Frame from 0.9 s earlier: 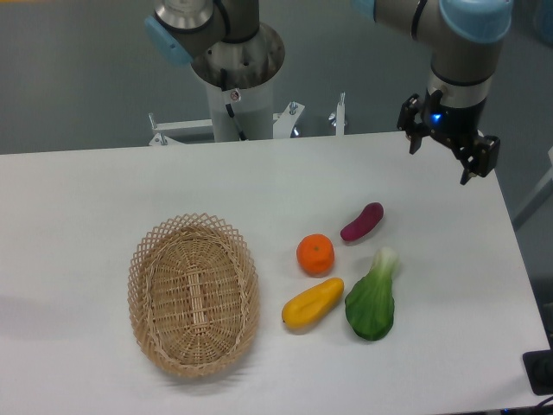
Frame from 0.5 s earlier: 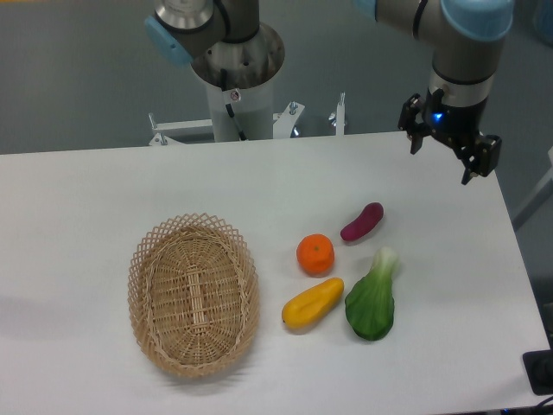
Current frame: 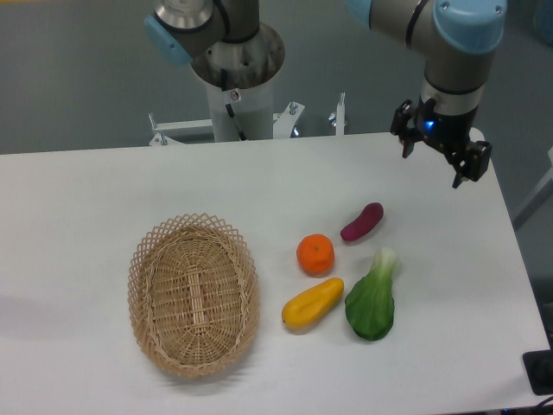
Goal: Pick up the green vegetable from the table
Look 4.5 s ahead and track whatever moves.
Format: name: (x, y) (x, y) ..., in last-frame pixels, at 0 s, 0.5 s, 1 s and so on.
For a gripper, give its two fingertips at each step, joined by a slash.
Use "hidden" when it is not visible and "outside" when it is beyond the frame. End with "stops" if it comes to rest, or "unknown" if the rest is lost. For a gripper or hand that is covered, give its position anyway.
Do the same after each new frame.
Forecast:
green bok choy: (372, 298) (372, 298) (372, 298) (372, 298) (372, 298) (374, 300) (394, 306) (409, 316) (385, 311) (357, 307)
gripper: (454, 183)/(408, 155) (428, 214)/(381, 192) (431, 264)/(386, 243) (417, 272)/(376, 251) (411, 271)/(370, 251) (399, 270)/(381, 261) (405, 272)/(391, 264) (439, 281)/(423, 274) (410, 274)/(390, 269) (381, 270)/(361, 265)

